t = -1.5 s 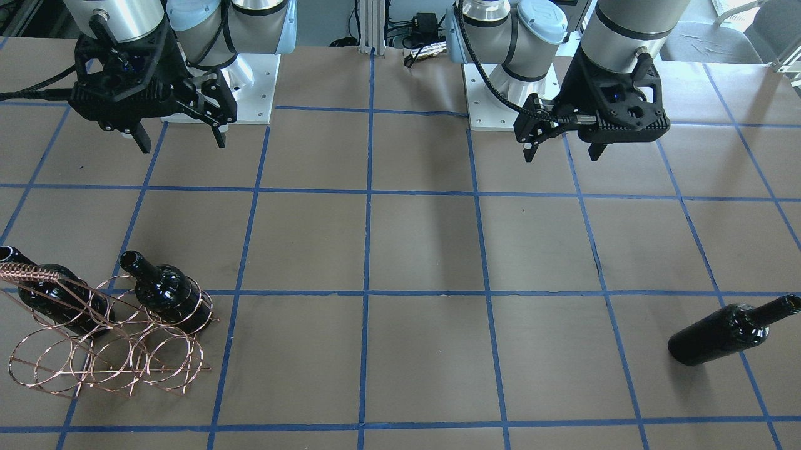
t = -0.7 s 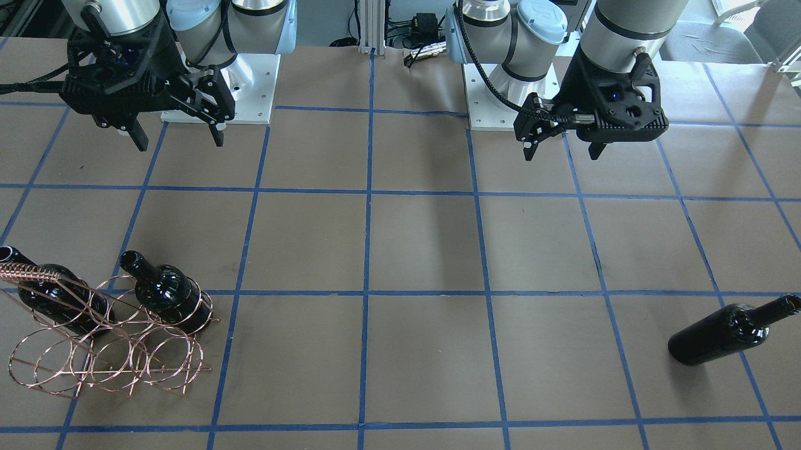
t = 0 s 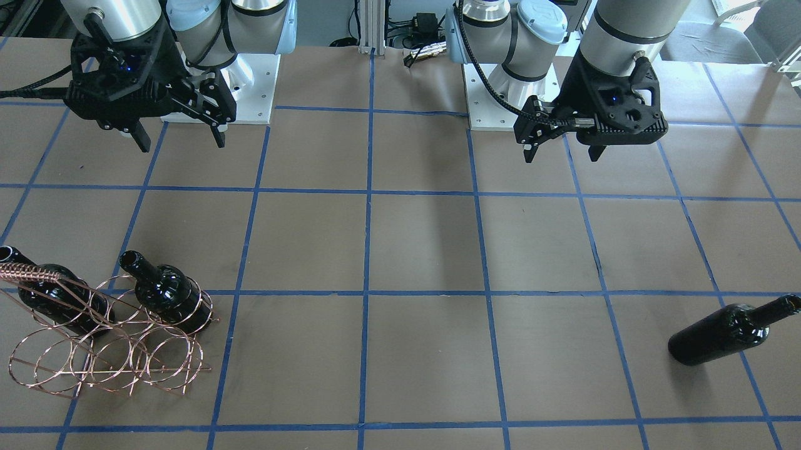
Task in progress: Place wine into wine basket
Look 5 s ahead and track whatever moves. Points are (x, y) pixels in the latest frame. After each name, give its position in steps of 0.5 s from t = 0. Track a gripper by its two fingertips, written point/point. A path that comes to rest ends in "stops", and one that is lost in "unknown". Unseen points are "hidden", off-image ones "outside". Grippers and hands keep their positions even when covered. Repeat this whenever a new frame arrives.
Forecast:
robot's left gripper: (589, 157)/(529, 158) (595, 155)/(536, 157) (650, 163)/(591, 168) (758, 189)/(696, 189) outside/(762, 231) outside/(776, 279) outside/(763, 305) outside/(756, 310) (795, 314)/(750, 311) (788, 316)/(750, 313) (780, 316)/(754, 314)

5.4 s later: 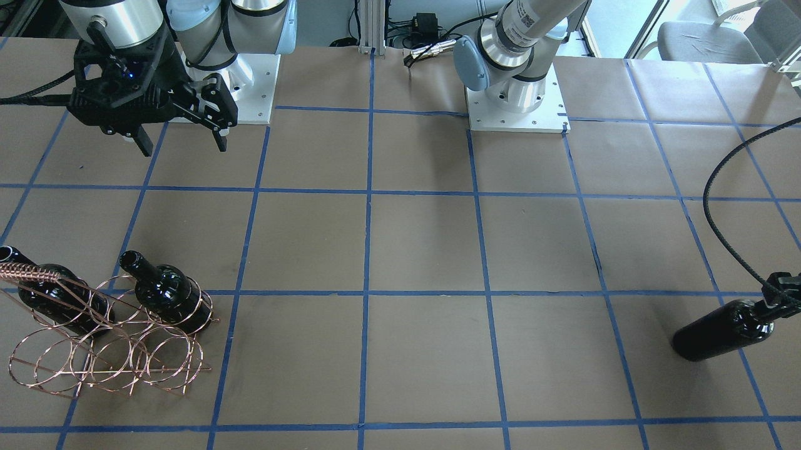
dark wine bottle: (731, 329) (660, 312) (590, 295) (522, 270) (474, 244) (454, 229) (449, 228) (446, 227) stops
robot's left gripper: (779, 311)/(761, 310) (748, 309)/(729, 308) (645, 283)/(627, 283) (549, 246)/(530, 247) (496, 216)/(478, 217) (474, 204)/(456, 205) (470, 204)/(452, 205) (467, 204)/(450, 205) (467, 205)/(448, 206) (501, 202)/(449, 204) (596, 211)/(539, 215)
robot's right gripper: (223, 148)/(154, 151) (222, 148)/(153, 152) (219, 149)/(150, 152) (217, 148)/(148, 151) (210, 153)/(138, 155) (214, 151)/(144, 151) (217, 148)/(148, 148) (215, 148)/(146, 147) (216, 148)/(146, 148) (215, 150)/(145, 149) (241, 146)/(173, 146)

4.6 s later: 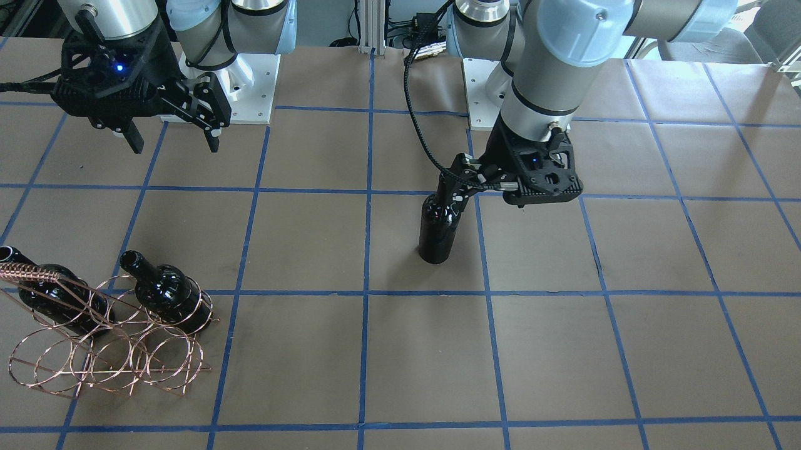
dark wine bottle: (443, 224) (443, 224) (443, 224) (443, 224) (443, 224) (443, 224) (443, 224) (443, 224) (440, 223) (423, 217) (405, 211)
robot's left gripper: (517, 203)/(463, 207) (620, 211)/(563, 215) (711, 202)/(655, 209) (727, 191)/(669, 197) (722, 190)/(665, 196) (719, 189)/(662, 195) (708, 192)/(652, 197) (689, 188)/(632, 194) (678, 185)/(620, 191) stops
robot's right gripper: (216, 149)/(146, 149) (258, 144)/(190, 144) (364, 142)/(301, 138) (452, 144)/(395, 138) (479, 173)/(427, 167) (474, 186)/(424, 182) (471, 192)/(427, 190) (471, 196)/(429, 194) (462, 199)/(434, 198) (458, 199)/(439, 198) (440, 190)/(421, 189)

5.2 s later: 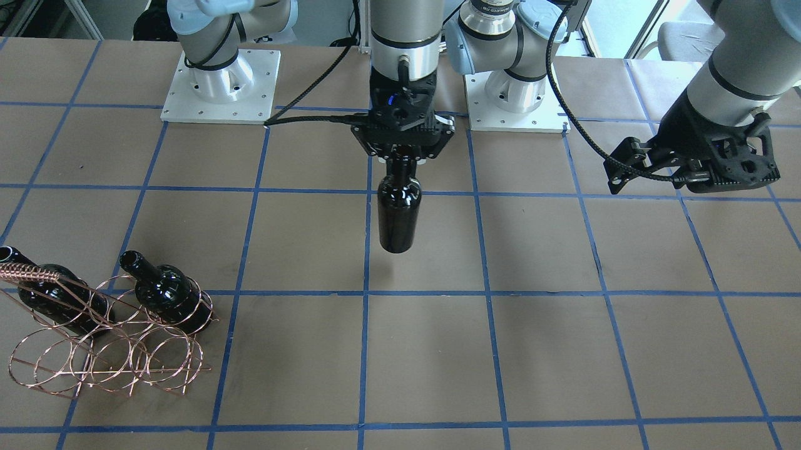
dark wine bottle: (399, 209) (272, 174) (161, 160) (84, 191) (62, 224) (68, 258) (74, 270) (79, 271) (83, 274) (85, 280) (90, 284)
robot's left gripper: (672, 183)/(614, 189) (651, 172)/(596, 179) (610, 166)/(553, 174) (587, 162)/(530, 168) stops
robot's right gripper: (415, 178)/(395, 177) (286, 132)/(263, 131) (147, 100)/(120, 101) (51, 123)/(21, 125) (24, 188)/outside (29, 222)/outside (36, 231)/(8, 235) (41, 235)/(13, 239) (47, 236)/(19, 241) (51, 244)/(23, 248) (56, 252)/(29, 256)

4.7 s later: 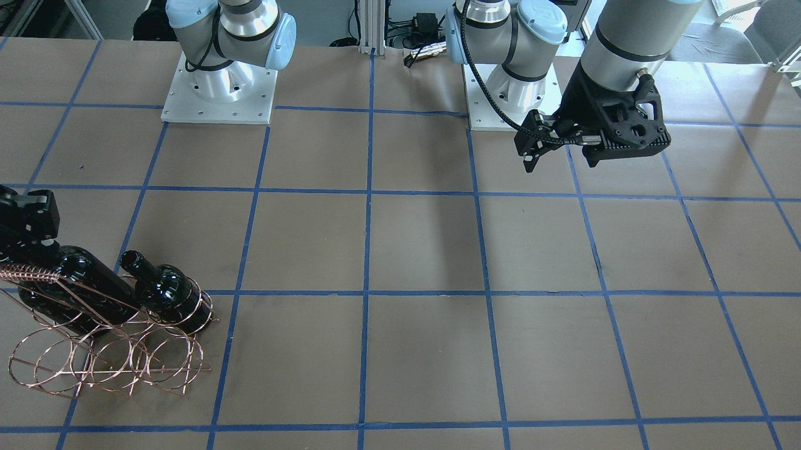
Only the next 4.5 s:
dark wine bottle: (86, 283) (93, 286) (100, 290) (105, 293) stops
robot's right gripper: (51, 249)/(24, 253) (63, 257)/(38, 262) (75, 262)/(51, 266) (85, 265)/(61, 269) (86, 271)/(62, 275) (91, 269)/(40, 275) (84, 220)/(8, 225) (197, 171)/(124, 172) (220, 153)/(149, 155) (217, 144)/(146, 149)

